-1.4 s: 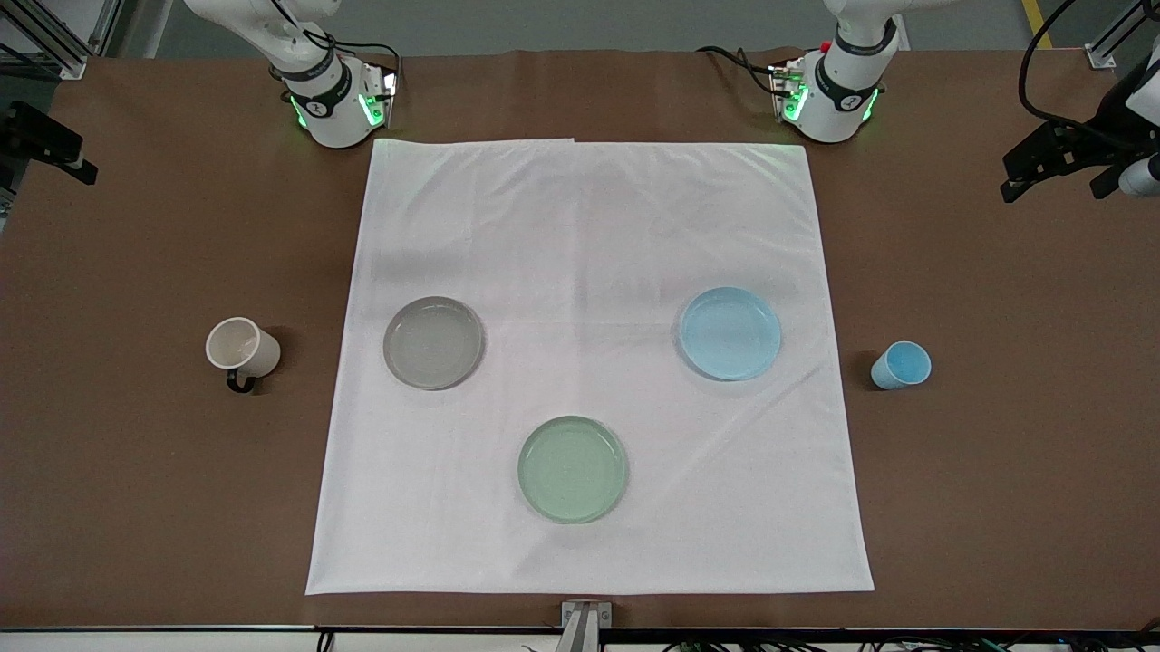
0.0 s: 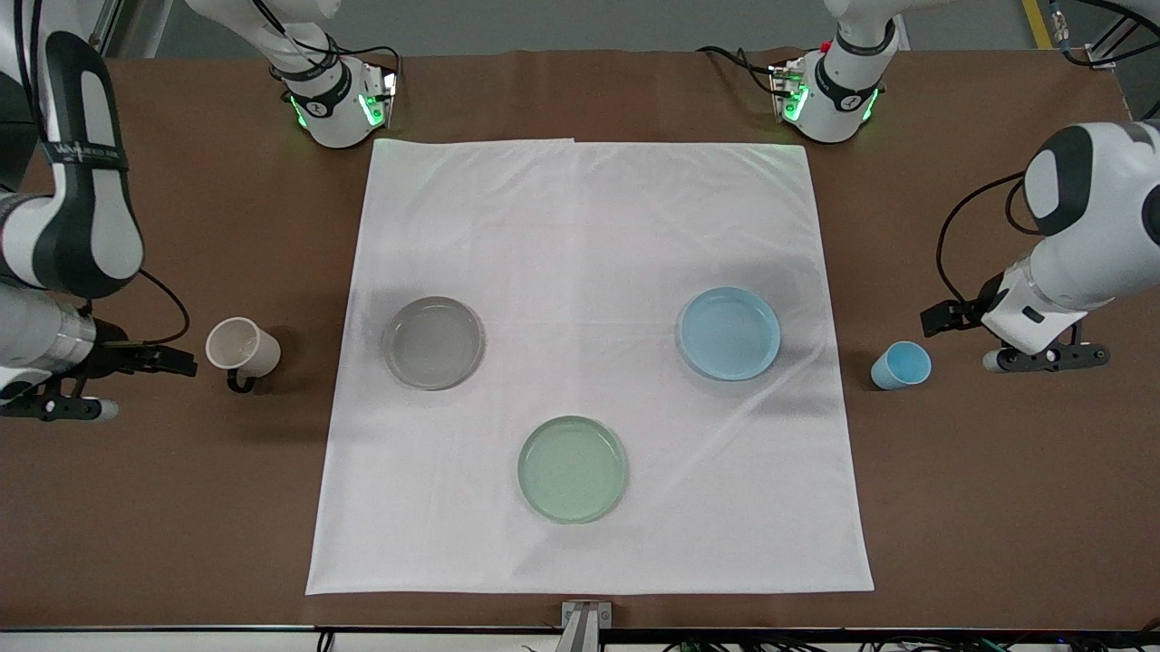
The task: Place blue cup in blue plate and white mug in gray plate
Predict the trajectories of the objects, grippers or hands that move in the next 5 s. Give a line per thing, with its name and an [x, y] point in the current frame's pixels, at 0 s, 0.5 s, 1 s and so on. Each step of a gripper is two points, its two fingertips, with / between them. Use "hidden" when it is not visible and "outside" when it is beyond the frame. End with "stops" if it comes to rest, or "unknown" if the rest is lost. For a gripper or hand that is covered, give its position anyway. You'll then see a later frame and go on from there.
white mug with black handle: [243, 351] [243, 351] [244, 351] [265, 346] [324, 336] [383, 326] [426, 320] stops
blue cup: [901, 366] [901, 366] [901, 366] [881, 362] [823, 352] [765, 341] [722, 334] stops
robot's left gripper: [928, 332]/[988, 328] [923, 351]/[967, 347] [910, 359]/[939, 356] [916, 368]/[917, 368] [883, 365]/[885, 365] [782, 333]/[783, 333] [734, 333]/[737, 332] [728, 343]/[757, 333] [771, 361]/[820, 338] [906, 379]/[965, 354] [1000, 305]/[1080, 289]
robot's right gripper: [137, 369]/[193, 371] [200, 377]/[247, 381] [218, 377]/[254, 379] [236, 377]/[246, 378] [287, 371]/[297, 373] [403, 351]/[412, 355] [410, 343]/[418, 346] [410, 349]/[418, 352] [382, 354]/[413, 368] [207, 363]/[261, 370] [83, 329]/[144, 334]

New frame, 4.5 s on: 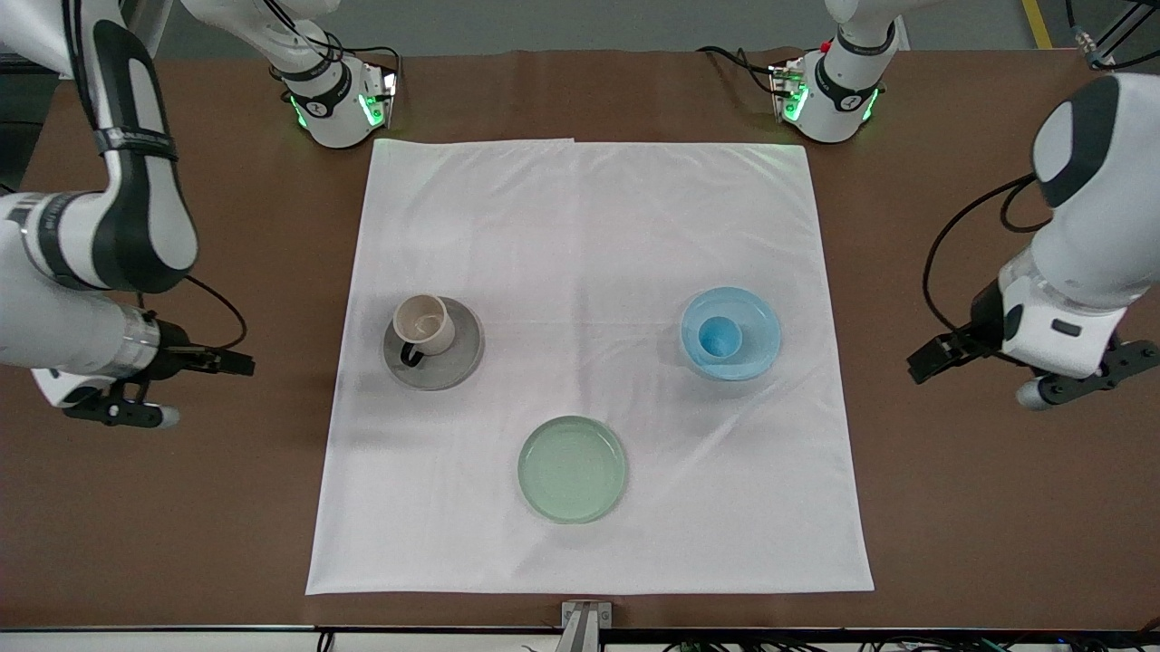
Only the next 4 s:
robot's left gripper: [916, 375]/[977, 351] [1004, 300]/[1086, 285] [1034, 244]/[1118, 236] [1012, 231]/[1093, 225] [1009, 232]/[1090, 226] [1010, 231]/[1090, 226] [1013, 224]/[1095, 219] [1003, 224]/[1085, 220] [997, 216]/[1078, 212]
robot's right gripper: [195, 362]/[250, 368] [79, 328]/[141, 334] [75, 323]/[137, 327] [64, 262]/[131, 264] [49, 205]/[119, 205] [33, 176]/[107, 174] [24, 168]/[100, 166] stops

